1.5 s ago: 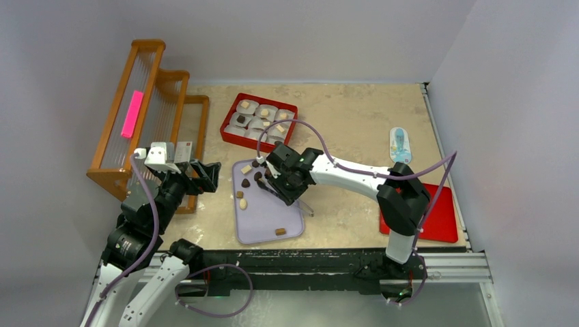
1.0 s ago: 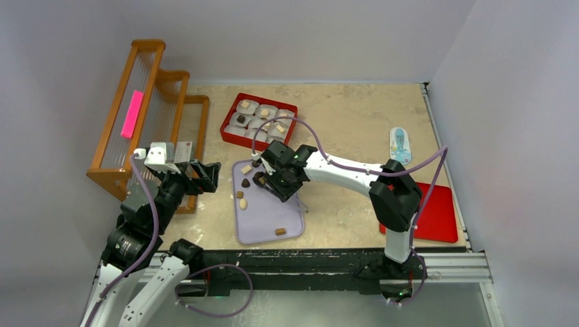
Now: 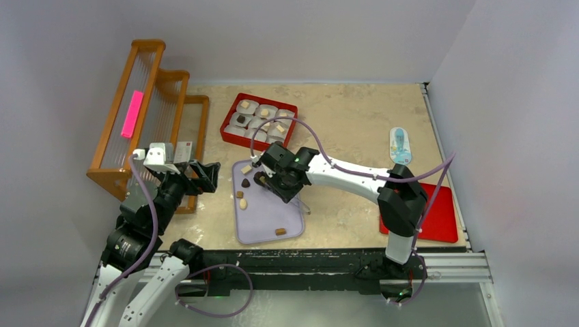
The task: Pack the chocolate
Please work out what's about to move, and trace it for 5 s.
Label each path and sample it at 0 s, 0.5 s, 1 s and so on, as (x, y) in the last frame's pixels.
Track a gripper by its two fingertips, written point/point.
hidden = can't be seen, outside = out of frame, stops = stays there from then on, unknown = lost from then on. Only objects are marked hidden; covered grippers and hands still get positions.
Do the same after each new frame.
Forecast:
metal tongs with black tips: (283, 194) (271, 176) (259, 159) (251, 145) (251, 145) (253, 143) (268, 137) (308, 147) (333, 154) (340, 155) (339, 155)
robot's right gripper: (285, 199)/(289, 195) (267, 172)/(272, 168) (256, 150)/(261, 147) (253, 152)/(258, 149) (252, 151)/(257, 147) (252, 149)/(258, 146) (267, 142)/(274, 138) (312, 155)/(319, 152) (334, 156)/(342, 156) (336, 159)/(345, 159) (332, 158)/(349, 159)

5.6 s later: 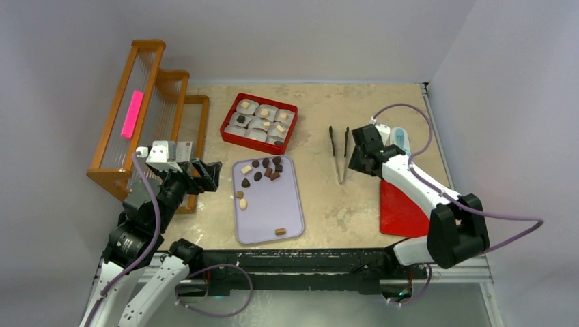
red box lid: (418, 211) (418, 211) (417, 210) (412, 204) (407, 198) (401, 188) (386, 157) (329, 144) (306, 125) (299, 118) (297, 117)
robot's left gripper: (190, 161)/(220, 162) (189, 161)/(219, 162) (189, 161)/(219, 162) (189, 161)/(219, 162) (189, 161)/(219, 162) (199, 161)/(228, 163) (219, 156)/(243, 161) (249, 153)/(267, 159) (263, 137)/(277, 144) (270, 132)/(281, 139) (274, 134)/(278, 137)
robot's right gripper: (355, 165)/(367, 168) (377, 182)/(387, 187) (376, 185)/(382, 188) (377, 185)/(378, 185) (381, 174)/(381, 174) (390, 153)/(390, 153) (382, 129)/(382, 129) (326, 118)/(326, 118) (300, 99)/(300, 99) (292, 89)/(292, 89) (289, 83)/(289, 83)

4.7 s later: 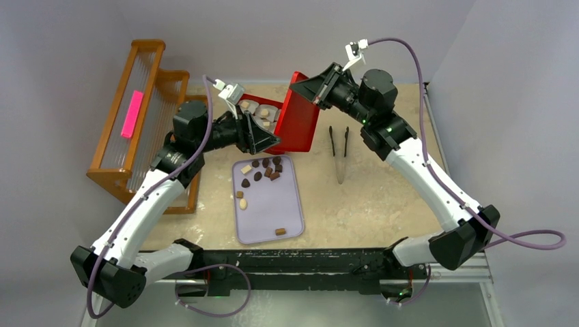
red box lid: (297, 115) (297, 119) (287, 133) (279, 132) (280, 131) (280, 120) (277, 105) (258, 97) (250, 104) (250, 107) (251, 110)
robot's left gripper: (271, 133)/(279, 138) (273, 131)/(275, 132) (264, 125)/(267, 125) (260, 118)/(263, 119) (268, 116)/(271, 118) (278, 121)/(280, 123) (257, 106)/(281, 118) (228, 126)/(255, 131) (217, 144)/(244, 148) stops
robot's right gripper: (292, 85)/(292, 85) (285, 83)/(285, 83) (283, 90)/(289, 95) (274, 98)/(282, 108) (274, 102)/(281, 112) (286, 110)/(288, 112) (281, 112)/(282, 113) (269, 105)/(270, 106) (262, 107)/(263, 107) stops

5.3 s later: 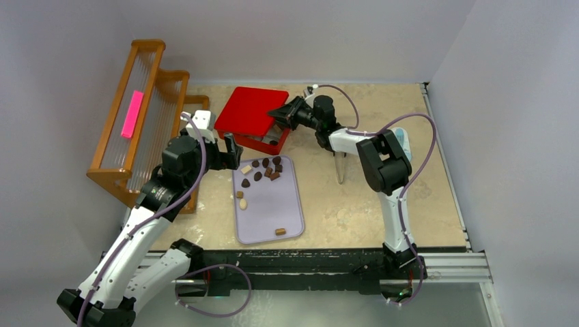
robot's left gripper: (213, 144)/(241, 147) (212, 143)/(240, 147) (212, 141)/(241, 144) (223, 122)/(250, 123) (220, 110)/(243, 108) (220, 118)/(240, 115) (231, 117)/(246, 115) (220, 116)/(241, 113) (211, 117)/(226, 114) (219, 116)/(226, 114) (219, 114)/(224, 113)
robot's right gripper: (268, 113)/(269, 115) (274, 115)/(274, 117) (282, 124)/(284, 128) (292, 122)/(296, 127) (294, 123)/(301, 132) (290, 122)/(297, 129) (290, 125)/(294, 128) (289, 122)/(296, 129) (288, 117)/(295, 125) (281, 119)/(289, 126) (276, 122)/(284, 129)

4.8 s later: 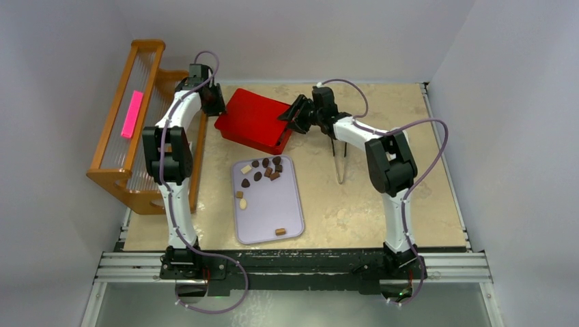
robot's left gripper: (220, 115)/(225, 113) (218, 114)/(224, 113) (218, 114)/(223, 112) (220, 114)/(226, 112) (225, 116)/(233, 113) (229, 113)/(234, 112) (232, 106)/(240, 103) (225, 110)/(236, 107) (224, 112)/(234, 108) (225, 113)/(236, 109) (232, 117)/(238, 115)
robot's right gripper: (278, 119)/(286, 127) (275, 122)/(283, 130) (274, 124)/(279, 131) (278, 125)/(280, 127) (283, 125)/(285, 128) (286, 126)/(287, 128) (284, 120)/(285, 122) (286, 118)/(287, 119) (289, 117)/(289, 119) (290, 120)/(291, 122) (293, 123)/(293, 124)

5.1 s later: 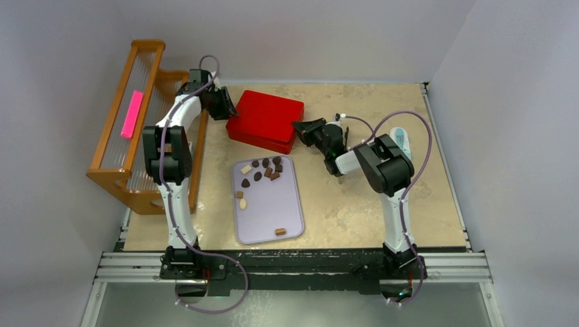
robot's left gripper: (232, 117)/(238, 115) (233, 116)/(238, 114) (233, 116)/(239, 114) (234, 116)/(241, 114) (229, 111)/(237, 109) (242, 104)/(248, 102) (243, 109)/(248, 107) (241, 110)/(248, 107) (226, 93)/(244, 88) (229, 125)/(246, 124) (231, 152)/(247, 160)
robot's right gripper: (293, 123)/(293, 124) (299, 124)/(301, 131) (292, 114)/(299, 122) (296, 126)/(298, 128) (296, 126)/(297, 128) (301, 126)/(306, 130) (296, 110)/(297, 110) (276, 130)/(278, 131) (289, 127)/(305, 130) (327, 143)/(351, 140) (338, 161)/(362, 160)

